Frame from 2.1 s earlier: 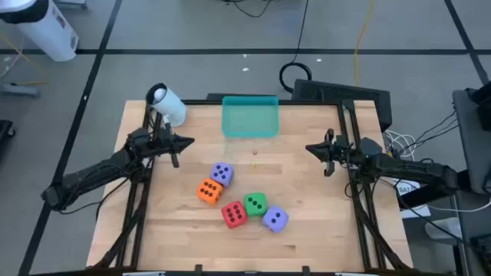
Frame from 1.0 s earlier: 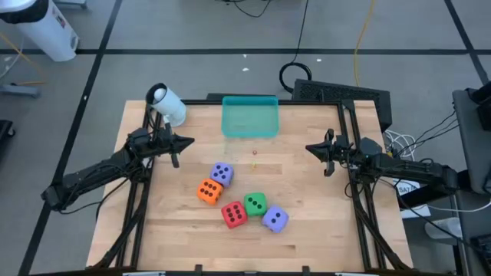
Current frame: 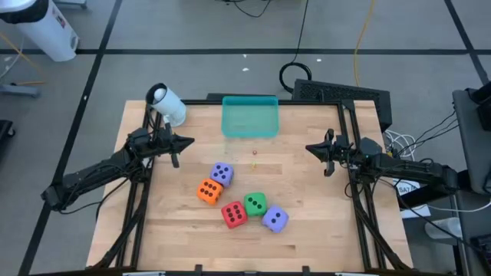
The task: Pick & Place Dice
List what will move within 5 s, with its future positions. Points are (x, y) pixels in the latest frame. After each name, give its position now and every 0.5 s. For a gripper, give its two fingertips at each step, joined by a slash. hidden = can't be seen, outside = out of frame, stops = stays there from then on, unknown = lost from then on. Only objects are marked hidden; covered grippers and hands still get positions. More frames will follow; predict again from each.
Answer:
robot's left gripper: (195, 140)/(195, 141) (195, 140)/(195, 141) (195, 140)/(195, 141) (195, 140)/(195, 141) (195, 140)/(195, 141) (193, 152)/(192, 153) (193, 157)/(193, 158) (199, 143)/(200, 144) (204, 153)/(204, 154) (206, 141)/(206, 142) (207, 141)/(207, 142)
robot's right gripper: (305, 149)/(305, 149) (305, 149)/(305, 149) (305, 149)/(305, 149) (305, 149)/(305, 149) (305, 149)/(305, 149) (306, 149)/(306, 149) (309, 149)/(309, 149) (304, 146)/(304, 146) (306, 145)/(306, 145) (302, 138)/(302, 137) (283, 148)/(285, 143)

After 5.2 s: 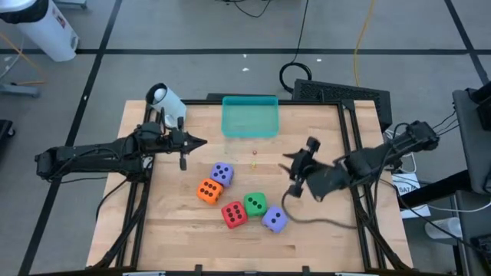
purple die: (275, 219) (275, 219) (275, 219) (275, 219) hidden hidden hidden hidden hidden (286, 200) (286, 201)
robot's right gripper: (280, 164)/(283, 156) (270, 219)/(272, 199) (271, 220)/(272, 197) (271, 220)/(276, 199) (268, 229)/(275, 209) (273, 222)/(283, 205) (285, 214)/(295, 197) (290, 203)/(296, 184) (286, 198)/(296, 181) (282, 197)/(294, 181) (282, 204)/(293, 187)

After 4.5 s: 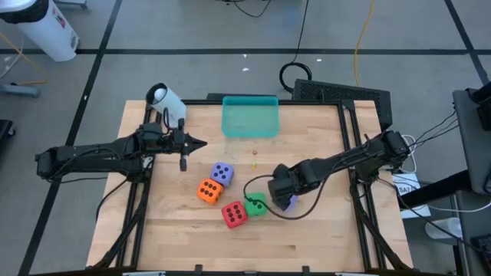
robot's right gripper: (282, 197)/(294, 181) (282, 204)/(293, 187) (284, 206)/(294, 189) (282, 203)/(291, 186) (282, 204)/(290, 186) (280, 206)/(286, 188) (281, 209)/(287, 190) (287, 215)/(286, 196) (275, 210)/(274, 190) (270, 202)/(268, 181) (285, 216)/(285, 195)

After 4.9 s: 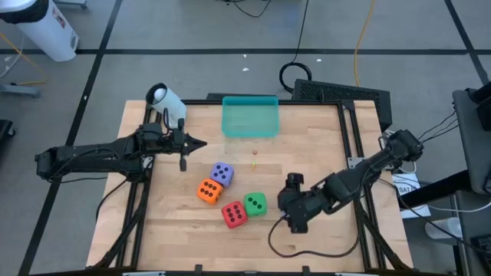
purple die: hidden hidden (291, 202) (288, 201) (282, 187) (275, 152) (268, 115) (269, 117) (266, 119) stops
robot's right gripper: (282, 216)/(282, 194) (289, 211)/(289, 190) (296, 210)/(297, 189) (290, 213)/(290, 193) (282, 200)/(283, 180) (266, 146)/(272, 126) (266, 123)/(271, 104) (266, 126)/(269, 107) (263, 125)/(267, 107) stops

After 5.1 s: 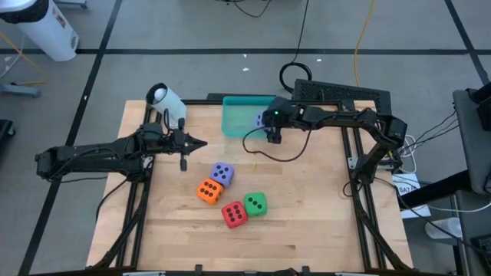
robot's right gripper: (264, 129)/(267, 111) (260, 126)/(265, 108) (253, 122)/(259, 105) (276, 122)/(277, 118) (282, 148)/(282, 147) (274, 156)/(274, 155) (252, 170)/(253, 168) (253, 177)/(254, 173) (246, 193)/(246, 185) (245, 198)/(245, 187) (248, 211)/(245, 188)

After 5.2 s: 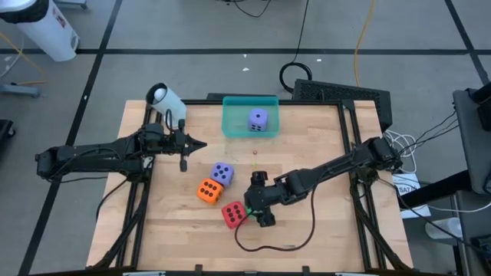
green die: (255, 204) (255, 204) (255, 204) (252, 202) (256, 169) (260, 136) (264, 108) (262, 105) (260, 101) (257, 98) (255, 97)
robot's left gripper: (207, 144)/(207, 145) (207, 144)/(207, 145) (207, 144)/(207, 145) (207, 144)/(207, 145) (207, 144)/(207, 145) (207, 143)/(207, 144) (207, 142)/(207, 144) (207, 141)/(207, 142) (207, 135)/(207, 136) stops
robot's right gripper: (251, 213)/(248, 191) (255, 213)/(252, 191) (259, 212)/(256, 191) (255, 212)/(251, 192) (254, 201)/(251, 180) (250, 155)/(255, 135) (259, 109)/(268, 92) (254, 104)/(259, 86) (254, 108)/(259, 91) (258, 113)/(262, 96) (246, 109)/(250, 91)

